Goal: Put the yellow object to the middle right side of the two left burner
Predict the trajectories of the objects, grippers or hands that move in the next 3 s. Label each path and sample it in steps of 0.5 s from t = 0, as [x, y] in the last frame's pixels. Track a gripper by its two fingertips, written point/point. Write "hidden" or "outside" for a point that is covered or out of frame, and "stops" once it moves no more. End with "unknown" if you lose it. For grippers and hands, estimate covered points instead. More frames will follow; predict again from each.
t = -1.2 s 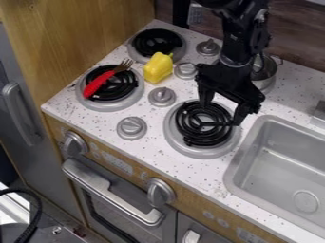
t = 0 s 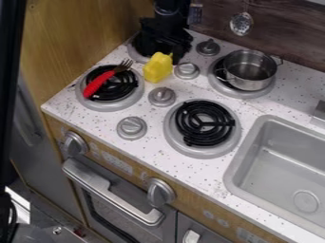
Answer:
yellow bell pepper: [158, 67] [157, 67] [157, 67] [157, 67] [177, 85] [202, 106] [217, 119]
black robot gripper: [146, 54]/[175, 64] [144, 60]/[171, 70] [143, 67]/[168, 76] [141, 73]/[164, 82] [160, 92]/[184, 100] [185, 114]/[211, 122] [200, 127]/[227, 135]

